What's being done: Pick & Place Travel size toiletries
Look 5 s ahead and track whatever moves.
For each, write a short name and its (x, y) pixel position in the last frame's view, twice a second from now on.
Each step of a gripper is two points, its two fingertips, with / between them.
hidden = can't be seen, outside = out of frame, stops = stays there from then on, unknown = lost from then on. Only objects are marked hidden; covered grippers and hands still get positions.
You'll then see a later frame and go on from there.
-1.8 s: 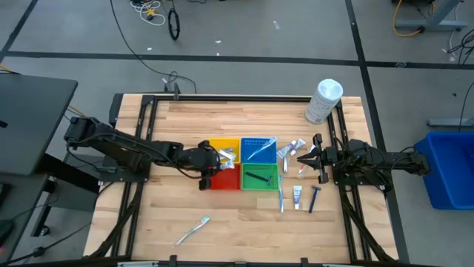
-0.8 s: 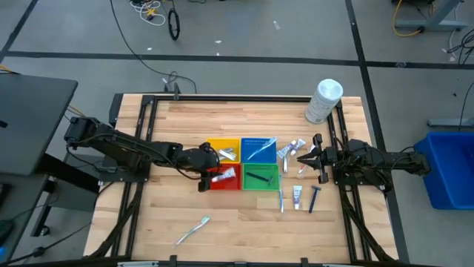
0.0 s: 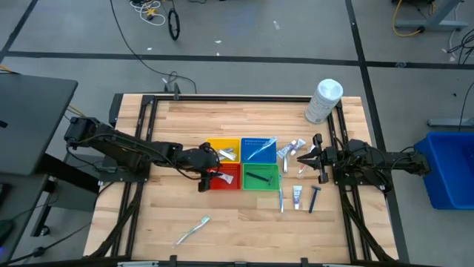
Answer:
robot's left gripper: (223, 167)/(223, 175) (224, 178)/(223, 181) (223, 180)/(222, 182) (218, 192)/(217, 193) (210, 212)/(210, 213) (201, 220)/(201, 221) (199, 217)/(199, 218) (202, 221)/(202, 222) (193, 218)/(193, 218) (195, 217)/(195, 218) (197, 222)/(197, 223)

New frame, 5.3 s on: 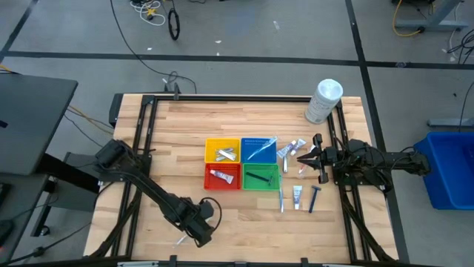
wrapped green and white toothbrush: (193, 231) (193, 231) (193, 231) (193, 231) (193, 231) (193, 231) (191, 228) (189, 229) (191, 229) (201, 223) (214, 216)
robot's left gripper: (200, 226)/(200, 226) (201, 221)/(205, 227) (201, 217)/(207, 228) (200, 214)/(206, 224) (200, 214)/(206, 224) (201, 216)/(205, 223) (202, 217)/(205, 222) (201, 219)/(203, 224) (205, 224)/(207, 229) (212, 217)/(213, 222) (231, 212)/(232, 218)

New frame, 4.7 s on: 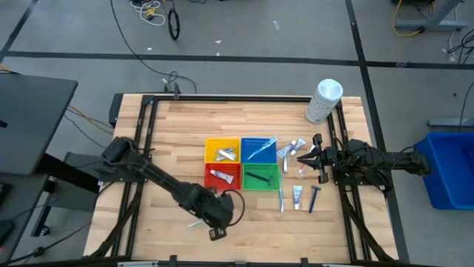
wrapped green and white toothbrush: (207, 220) (219, 213) (227, 196) (235, 178) (240, 164) (241, 152) (246, 139) (255, 133) (259, 135) stops
robot's left gripper: (221, 215)/(222, 220) (234, 209)/(234, 215) (240, 193)/(241, 198) (250, 168)/(251, 173) (252, 153)/(254, 157) (253, 143)/(255, 147) (254, 129)/(255, 133) (264, 118)/(266, 122) (268, 121)/(270, 125) (269, 124)/(270, 128) (270, 126)/(271, 129)

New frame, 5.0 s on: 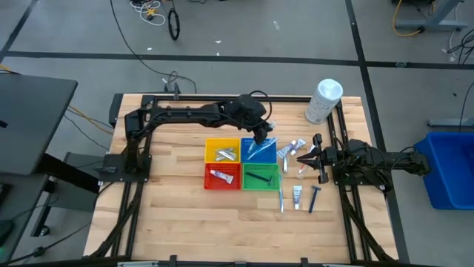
wrapped green and white toothbrush: (261, 138) (259, 140) (259, 142) (261, 148) stops
robot's left gripper: (270, 126)/(271, 129) (266, 130)/(268, 133) (266, 130)/(267, 134) (265, 131)/(268, 136) (265, 132)/(268, 138) (264, 138)/(265, 141) (261, 147)/(261, 148) (250, 146)/(250, 147) (232, 144)/(232, 145) (218, 150)/(218, 150) (202, 160)/(202, 160)

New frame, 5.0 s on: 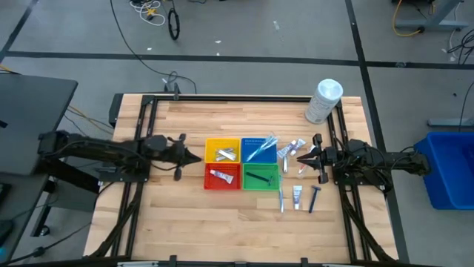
robot's left gripper: (202, 160)/(202, 160) (195, 162)/(195, 162) (192, 161)/(192, 161) (189, 159)/(189, 159) (186, 157)/(186, 158) (185, 162)/(185, 162) stops

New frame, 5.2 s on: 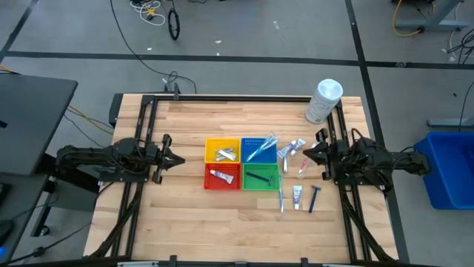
robot's right gripper: (303, 153)/(303, 152) (308, 143)/(307, 143) (314, 130)/(313, 130) (327, 107)/(327, 106) (314, 111)/(314, 111) (308, 114)/(308, 113) (308, 116)/(308, 116) (306, 115)/(306, 115) (303, 121)/(303, 120) (307, 122)/(307, 122) (310, 123)/(310, 123)

